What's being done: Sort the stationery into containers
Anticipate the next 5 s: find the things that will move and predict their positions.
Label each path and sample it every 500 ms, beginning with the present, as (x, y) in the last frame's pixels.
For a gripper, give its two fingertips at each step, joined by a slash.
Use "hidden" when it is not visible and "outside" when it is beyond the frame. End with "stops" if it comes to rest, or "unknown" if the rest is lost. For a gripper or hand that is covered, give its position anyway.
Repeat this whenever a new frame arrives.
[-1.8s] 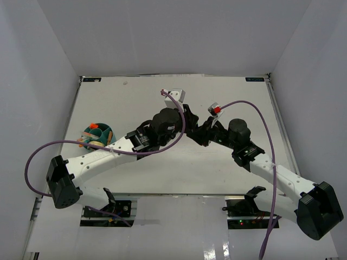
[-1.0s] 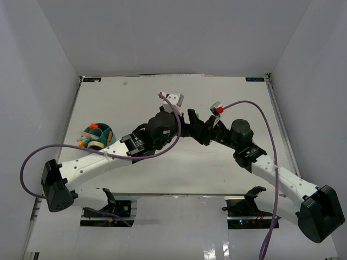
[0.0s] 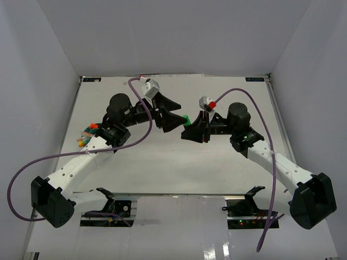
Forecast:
black highlighter with green cap: (188, 126) (188, 125) (188, 125) (187, 125) (187, 125) (186, 126) (185, 124) (185, 121) (186, 119) (186, 113) (186, 108)
robot's left gripper: (181, 106)/(187, 119) (185, 108)/(189, 118) (187, 110)/(190, 117) (189, 112)/(191, 117) (190, 113)/(191, 115) (189, 116)/(190, 118) (189, 114)/(190, 116) (189, 112)/(190, 114) (189, 111)/(190, 113) (189, 105)/(190, 107) (190, 101)/(191, 103)
robot's right gripper: (181, 136)/(181, 134) (180, 135)/(180, 133) (180, 135)/(180, 133) (180, 134)/(180, 132) (179, 134)/(179, 132) (179, 136)/(179, 135) (178, 135)/(178, 133) (178, 132)/(178, 130) (179, 131)/(179, 129) (179, 124)/(179, 122) (179, 120)/(179, 118)

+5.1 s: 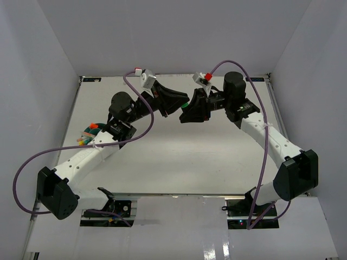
black highlighter with green cap: (186, 107) (186, 106) (187, 106) (187, 107) (191, 121) (192, 128) (191, 129) (191, 137) (183, 143) hidden hidden
robot's left gripper: (190, 100)/(191, 102) (190, 99)/(191, 101) (190, 100)/(191, 102) (190, 99)/(192, 101) (200, 117)/(201, 119) (198, 123)/(198, 126) (197, 124)/(197, 126) (199, 129)/(199, 131) (192, 137)/(192, 139) (155, 112)/(157, 112) (97, 110)/(99, 109)
robot's right gripper: (179, 119)/(179, 117) (179, 117)/(179, 116) (179, 117)/(179, 115) (179, 116)/(179, 115) (184, 131)/(184, 129) (183, 136)/(183, 134) (182, 137)/(182, 135) (185, 142)/(184, 139) (190, 152)/(190, 136) (196, 153)/(202, 140) (197, 150)/(206, 138)

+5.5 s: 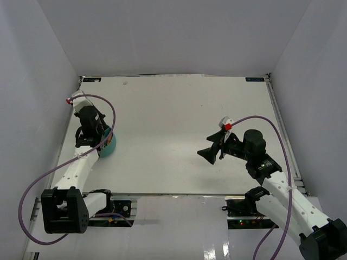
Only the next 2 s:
robot's left gripper: (90, 109)/(93, 107) (89, 119)/(93, 116) (83, 121)/(98, 110) (84, 110)/(103, 104) (78, 142)/(98, 138)
robot's right gripper: (197, 151)/(206, 138) (198, 152)/(206, 139) (199, 151)/(208, 138) (221, 131)/(238, 121) (244, 133)/(266, 127)

